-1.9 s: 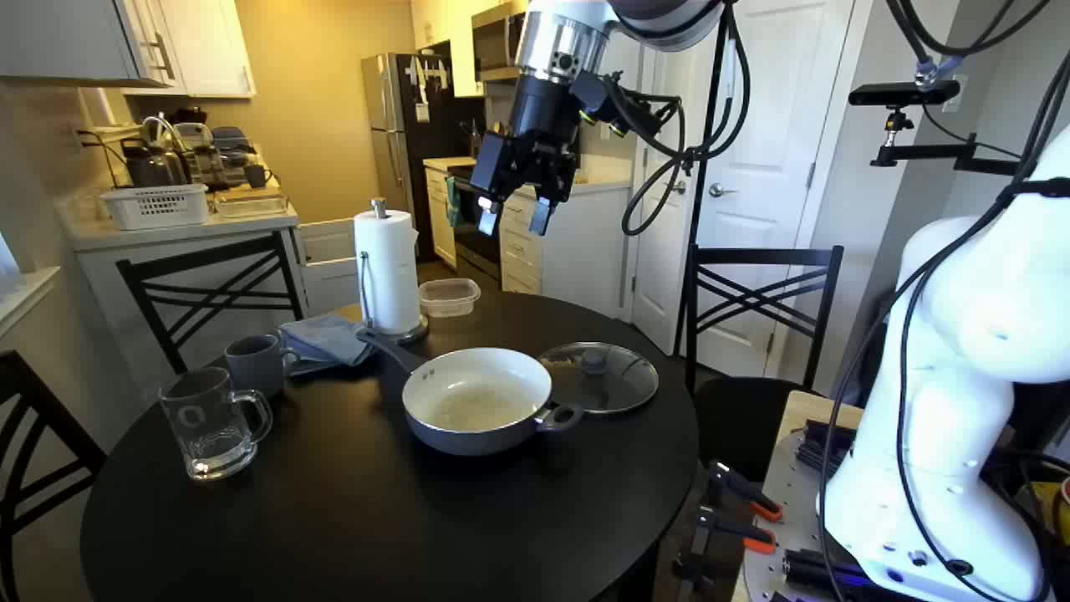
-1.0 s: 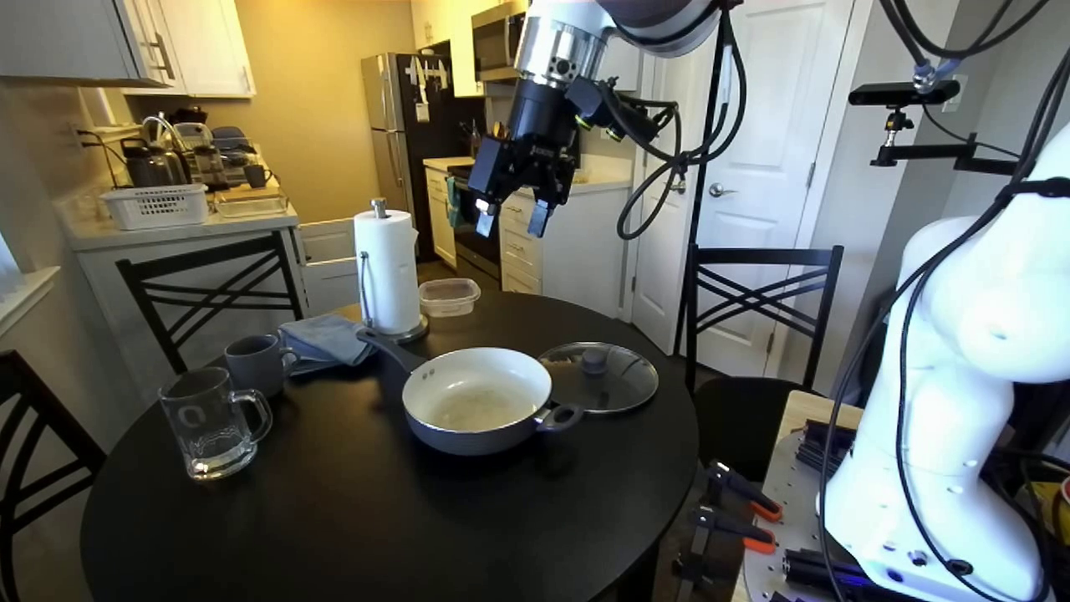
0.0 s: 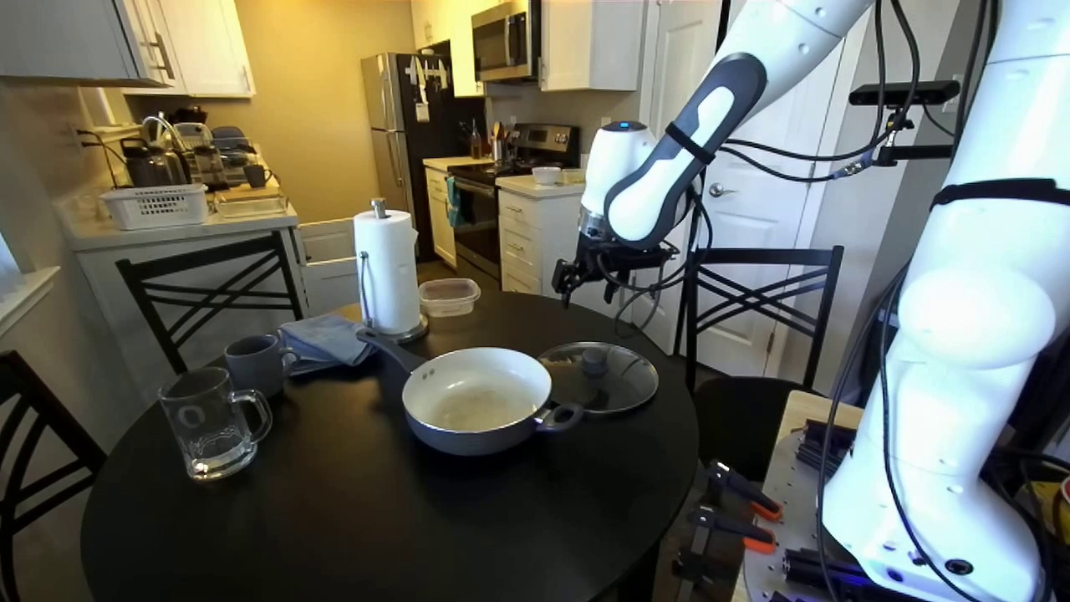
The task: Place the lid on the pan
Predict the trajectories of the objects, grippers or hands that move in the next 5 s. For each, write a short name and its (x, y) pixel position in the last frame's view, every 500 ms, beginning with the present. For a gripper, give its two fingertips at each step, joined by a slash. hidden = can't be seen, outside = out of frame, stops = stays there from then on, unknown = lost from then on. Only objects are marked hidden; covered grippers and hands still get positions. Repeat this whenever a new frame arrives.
gripper: (606, 302)/(566, 307) (617, 317)/(577, 320) (617, 318)/(576, 322) (606, 338)/(566, 344) (628, 344)/(588, 347) (613, 346)/(573, 343) (614, 359)/(574, 358) (613, 350)/(574, 353) (614, 351)/(575, 355) (615, 357)/(576, 362) (606, 362)/(582, 365)

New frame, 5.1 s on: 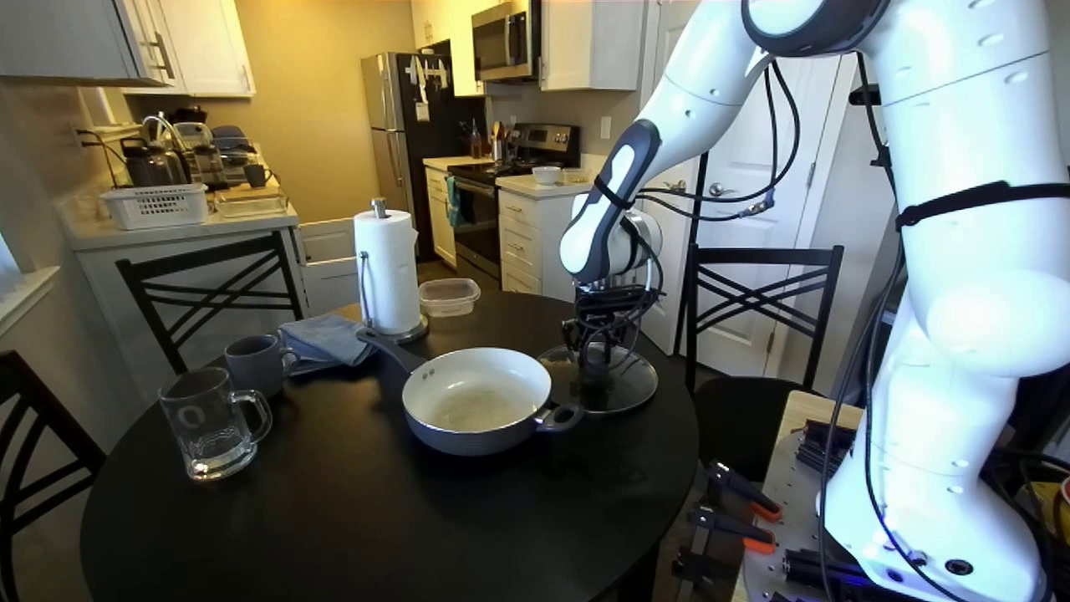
glass lid with grey knob: (595, 378) (600, 365) (586, 335) (571, 302) (549, 318) (525, 345) (501, 373) (482, 383) stops
gripper: (606, 362)/(582, 365) (611, 352)/(588, 356) (612, 309)/(589, 312) (589, 284)/(567, 291) (545, 292)/(525, 303) (520, 319)/(503, 335) (509, 343)/(493, 360) (493, 357)/(475, 372) (485, 361)/(468, 376) (487, 352)/(469, 366) (488, 351)/(471, 365)

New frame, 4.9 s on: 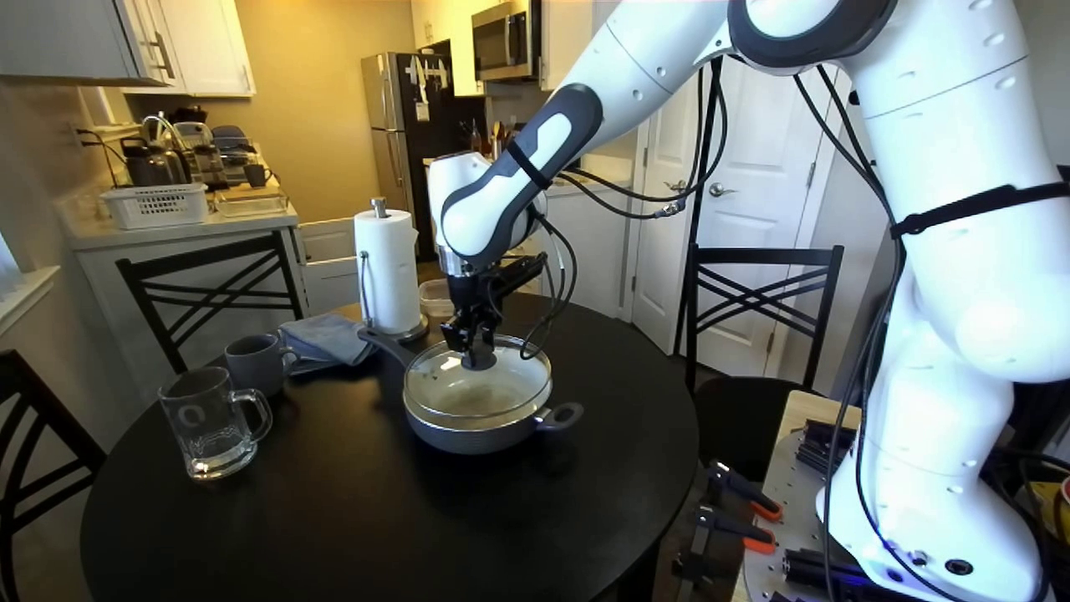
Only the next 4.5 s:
gripper: (488, 351)/(471, 365) (490, 353)/(472, 367) (494, 356)/(477, 370) (491, 360)/(473, 374) (488, 364)/(469, 377) (485, 364)/(465, 376) (475, 360)/(454, 372) (477, 354)/(457, 368) (487, 342)/(457, 364) (489, 326)/(456, 348)

